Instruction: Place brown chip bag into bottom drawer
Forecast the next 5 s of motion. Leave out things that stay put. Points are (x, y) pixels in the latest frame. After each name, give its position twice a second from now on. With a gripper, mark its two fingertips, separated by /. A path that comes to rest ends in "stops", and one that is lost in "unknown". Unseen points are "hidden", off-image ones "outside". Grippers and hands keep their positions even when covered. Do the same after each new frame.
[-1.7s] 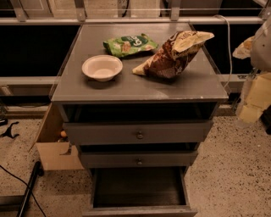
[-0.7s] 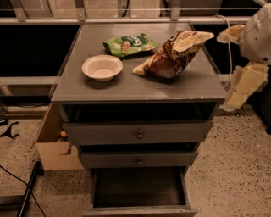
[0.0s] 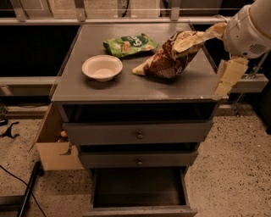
robot gripper: (203, 36)/(215, 99) (194, 33)/(210, 98) (184, 28)/(203, 94) (173, 20)/(192, 85) (168, 15)/(187, 78) (165, 12)/(185, 73) (161, 9)/(182, 68) (167, 11)/(186, 65) (167, 16)/(188, 68) (166, 22)/(186, 68) (168, 30)/(182, 63)

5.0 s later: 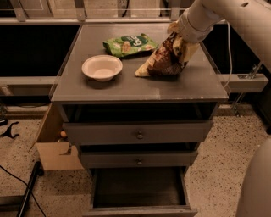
brown chip bag: (171, 54) (170, 53) (169, 52) (170, 50) (175, 46) (188, 55) (194, 60) (200, 68) (213, 88) (218, 104) (222, 120)
robot gripper: (168, 30)/(182, 63) (169, 33)/(180, 58) (171, 36)/(177, 53) (173, 35)/(177, 47) (180, 30)/(184, 43) (197, 36)/(202, 50) (205, 40)/(211, 54) (212, 48)/(220, 62) (226, 65)/(240, 81) (229, 82)/(243, 99) (232, 98)/(246, 117)

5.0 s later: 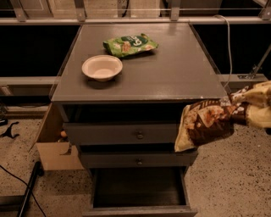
brown chip bag: (222, 120) (216, 136) (212, 150) (210, 157) (214, 152) (207, 156) (201, 162) (195, 170) (191, 174) (190, 177) (189, 182)
robot gripper: (232, 98)/(246, 117) (227, 119)/(240, 137) (219, 139)/(231, 158) (213, 151)/(223, 171) (215, 146)/(224, 167) (209, 150)/(217, 169) (204, 156)/(210, 173) (198, 163)/(205, 180) (194, 168)/(200, 185) (192, 171)/(199, 187) (191, 176)/(198, 192)

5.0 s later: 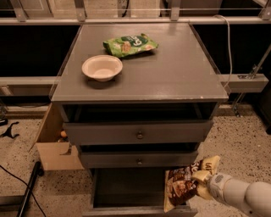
brown chip bag: (189, 182) (187, 186) (184, 187) (180, 188) (172, 188) (167, 189) (165, 190) (162, 189) (159, 187) (156, 186) (153, 186)
robot gripper: (191, 176)/(198, 192) (190, 180)/(196, 196) (187, 182)/(193, 198) (183, 182)/(188, 198) (176, 183)/(180, 198) (170, 184)/(173, 199) (168, 184)/(170, 198) (166, 183)/(167, 197) (163, 182)/(164, 195) (160, 181)/(161, 194) (157, 181)/(158, 193)

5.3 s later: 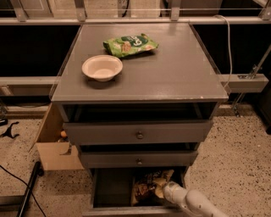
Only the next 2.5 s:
brown chip bag: (152, 186) (145, 186) (144, 186) (144, 186) (144, 188) (144, 190)
robot gripper: (153, 181)/(156, 193) (148, 183)/(153, 195) (147, 183)/(152, 195) (147, 183)/(152, 195) (146, 180)/(152, 198) (144, 177)/(153, 200)

